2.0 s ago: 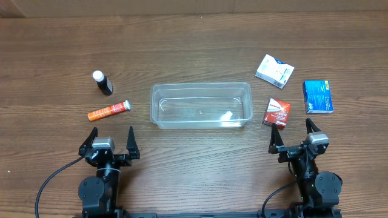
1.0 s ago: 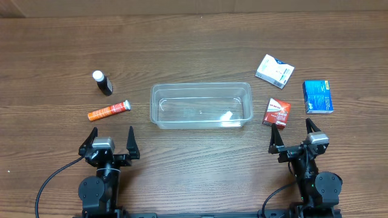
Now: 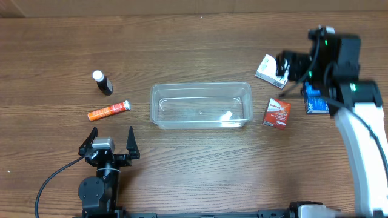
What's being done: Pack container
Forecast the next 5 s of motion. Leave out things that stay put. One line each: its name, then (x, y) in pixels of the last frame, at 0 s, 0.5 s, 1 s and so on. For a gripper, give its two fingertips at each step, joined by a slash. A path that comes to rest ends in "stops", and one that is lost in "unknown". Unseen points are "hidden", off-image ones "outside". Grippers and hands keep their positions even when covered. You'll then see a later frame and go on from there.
blue box: (318, 96) (318, 96) (318, 96) (317, 96) (318, 94) (309, 83) (245, 87) (238, 97) (237, 102) (234, 104) (230, 108)
robot's right gripper: (277, 58)/(309, 62) (314, 75)/(346, 80) (308, 88)/(337, 90) (302, 94)/(328, 97) (306, 96)/(324, 99) (305, 72)/(326, 74) (228, 86)/(249, 90) (228, 96)/(250, 96) (224, 101)/(245, 101) stops

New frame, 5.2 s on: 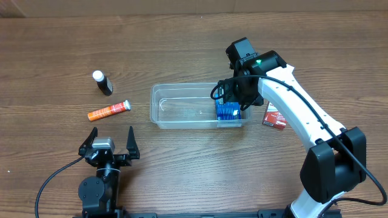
white box: (275, 71) (275, 71) (274, 71) (273, 72) (272, 74) (279, 75) (283, 76) (284, 74) (286, 71) (295, 71) (265, 70)
robot's right gripper: (221, 101)/(246, 101) (259, 66)/(287, 73) (274, 53)/(300, 57) (267, 73)/(289, 62) (271, 74)/(297, 75) (289, 73)/(315, 83) (276, 70)/(295, 54) (271, 84)/(287, 68) (275, 76)/(299, 76) (282, 72)/(304, 70) (283, 72)/(302, 73)

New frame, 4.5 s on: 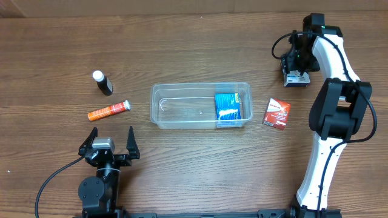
white box: (295, 71) (263, 70) (231, 70) (233, 93) (232, 99) stops
small red box: (276, 113) (276, 113) (276, 113) (276, 113) (276, 113) (276, 113) (276, 113) (276, 113) (275, 112) (248, 102) (216, 94)
robot's right gripper: (284, 72)/(304, 70) (283, 69)/(302, 71) (221, 67)/(240, 66) (223, 97)/(245, 95) (222, 96)/(243, 93) (221, 95)/(247, 91) (284, 79)/(314, 88) (261, 104)/(288, 112) (264, 112)/(282, 117) (276, 71)/(296, 77) (201, 95)/(220, 92)

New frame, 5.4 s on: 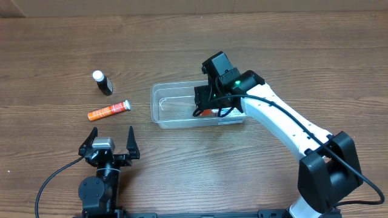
dark bottle with white cap: (103, 84) (103, 84) (103, 84) (103, 84) (103, 84) (103, 84) (103, 84) (103, 84) (103, 84) (111, 70) (120, 56)
robot's left gripper: (98, 135)/(130, 131) (98, 135)/(130, 132) (98, 135)/(130, 132) (98, 135)/(130, 132) (98, 135)/(130, 132) (97, 134)/(130, 131) (65, 116)/(92, 101) (85, 65)/(109, 58) (88, 77)/(106, 73) (92, 80)/(103, 77) (99, 63)/(106, 61)
robot's right gripper: (197, 102)/(215, 99) (195, 102)/(212, 100) (194, 105)/(213, 102) (189, 101)/(206, 98) (237, 63)/(261, 64) (332, 54)/(362, 72) stops

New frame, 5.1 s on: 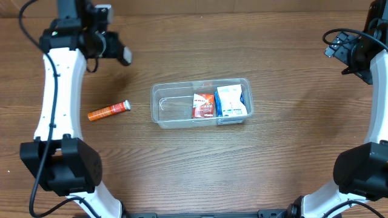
dark bottle with white cap: (121, 53) (156, 74) (171, 96) (171, 97) (169, 95) (169, 94) (169, 94) (169, 94) hidden hidden hidden
orange tube: (109, 111) (109, 111) (109, 111) (109, 111) (109, 111) (109, 111) (111, 109) (118, 98) (155, 91) (187, 107) (190, 113)
robot's left gripper: (107, 51)/(115, 50) (164, 65)/(172, 67) (168, 84)/(175, 85) (167, 84)/(177, 86) (158, 79)/(180, 83) (77, 105)/(110, 102) (113, 108)/(123, 116) (120, 92)/(124, 94) (186, 84)/(188, 90) (194, 106)/(194, 112) (198, 102)/(198, 114)

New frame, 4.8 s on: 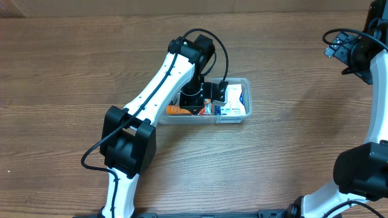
orange tube: (189, 110) (191, 117) stops
robot's left gripper: (197, 105)/(197, 111) (200, 103)/(200, 112) (206, 110)/(206, 110) (208, 110)/(208, 110) (211, 111)/(211, 111) (211, 105)/(211, 105) (184, 53)/(204, 86) (91, 39)/(132, 55) (102, 121)/(137, 125) (109, 131)/(142, 135) (108, 131)/(142, 135)

